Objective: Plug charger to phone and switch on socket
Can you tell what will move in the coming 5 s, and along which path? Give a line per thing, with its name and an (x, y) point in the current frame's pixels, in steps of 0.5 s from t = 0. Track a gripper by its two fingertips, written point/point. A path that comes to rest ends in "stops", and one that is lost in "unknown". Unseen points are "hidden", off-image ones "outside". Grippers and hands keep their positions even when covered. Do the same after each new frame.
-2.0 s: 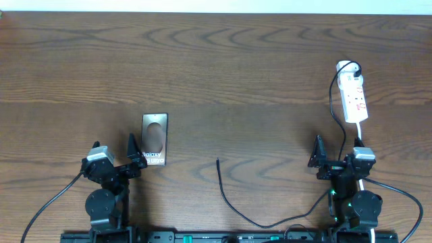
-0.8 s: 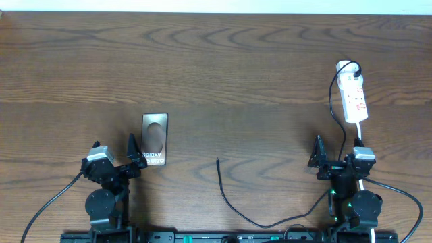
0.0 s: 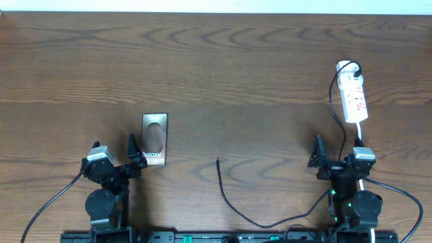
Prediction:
robot's left gripper: (100, 142)/(133, 136) (100, 142)/(133, 136) (100, 142)/(133, 136) (100, 142)/(132, 136) (102, 142)/(134, 136) (99, 131)/(132, 123) (106, 119)/(138, 113) (121, 126)/(139, 122) (124, 127)/(156, 123) (133, 127)/(164, 125) (134, 132)/(165, 131)

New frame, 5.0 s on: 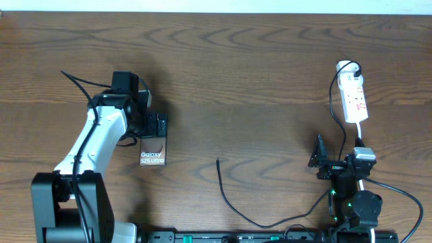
robot's left gripper: (134, 132)/(165, 131) (143, 136)/(173, 137) (139, 134)/(169, 135) (139, 141)/(169, 142) (141, 141)/(171, 142) (141, 141)/(171, 142) (141, 142)/(171, 143) (141, 142)/(171, 143) (143, 143)/(170, 144) (144, 143)/(169, 144) (146, 143)/(166, 143)

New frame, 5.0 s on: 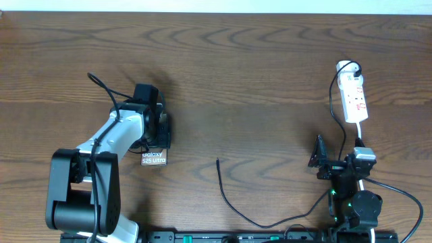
Galaxy smartphone: (155, 140) (155, 140) (155, 140) (155, 140) (165, 134) (177, 128) (197, 115) (209, 107) (212, 90) stops
robot's left gripper: (146, 143)/(166, 143) (146, 143)/(167, 143) (145, 143)/(167, 143) (145, 143)/(167, 143) (145, 141)/(167, 141) (160, 133)/(181, 132) (193, 123)/(206, 114) (206, 117)/(212, 97) (212, 102)/(213, 79) stops

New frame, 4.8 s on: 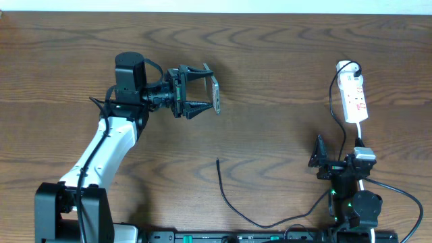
Galaxy smartphone: (212, 89) (212, 89) (212, 88) (213, 88) (213, 88) (208, 87) (201, 86) (195, 89) (189, 93) (187, 96) (189, 97)
robot's left gripper: (212, 101)/(212, 76) (213, 101)/(212, 75) (213, 100)/(212, 74) (213, 100)/(212, 74) (213, 100)/(212, 74) (211, 96)/(211, 72) (201, 97)/(204, 76) (192, 101)/(197, 81) (188, 107)/(194, 86) stops
robot's right gripper: (319, 136)/(355, 139) (319, 136)/(355, 139) (319, 136)/(355, 139) (319, 136)/(355, 139) (319, 136)/(355, 139) (319, 136)/(355, 139) (319, 136)/(355, 139) (321, 136)/(357, 140) (320, 135)/(354, 139) (304, 136)/(328, 130) (283, 108)/(298, 102)

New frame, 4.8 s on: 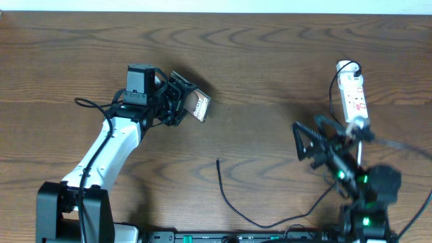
Galaxy smartphone: (188, 97) (190, 97) (192, 98) (202, 103) (212, 107) (217, 108) (217, 108) (221, 108) (223, 108) (231, 109) (250, 94)
robot's left gripper: (188, 107)/(195, 87) (185, 107)/(192, 86) (191, 109)/(198, 88) (202, 113)/(208, 91) (213, 118)/(219, 96) (217, 117)/(223, 95) (217, 117)/(223, 95) (221, 117)/(227, 96) (220, 119)/(227, 95) (223, 119)/(231, 91) (221, 113)/(228, 85)
robot's right gripper: (294, 124)/(314, 116) (259, 96)/(268, 90) (233, 103)/(242, 98) (216, 108)/(232, 104) (214, 108)/(232, 105) (215, 109)/(230, 107) (217, 109)/(228, 107) (218, 109)/(227, 108) (222, 109)/(222, 109) (228, 107)/(228, 107) (253, 93)/(254, 93)

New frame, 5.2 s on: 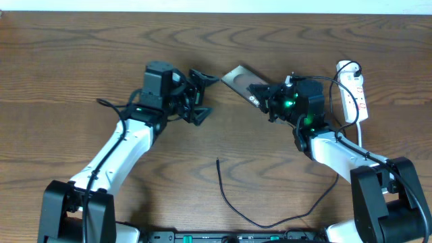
Galaxy smartphone: (248, 88) (233, 90) (218, 91) (211, 91) (209, 89) (208, 88) (203, 84) (149, 86) (143, 95) (140, 99) (140, 99)
robot's left gripper: (211, 106)/(217, 79) (204, 93)/(210, 66) (199, 90)/(204, 63) (198, 84)/(202, 66) (199, 75)/(200, 69) (199, 73)/(199, 72) (195, 72)/(196, 71) (142, 68)/(142, 67) (142, 75)/(142, 75) stops
robot's right gripper: (249, 87)/(249, 87) (224, 87)/(224, 87) (211, 89)/(211, 89) (208, 90)/(207, 90) (206, 91)/(206, 91) (206, 90)/(206, 90) (208, 77)/(202, 104) (219, 72)/(220, 92) (212, 95)/(235, 109) (208, 157)/(241, 156) (207, 170)/(238, 169)

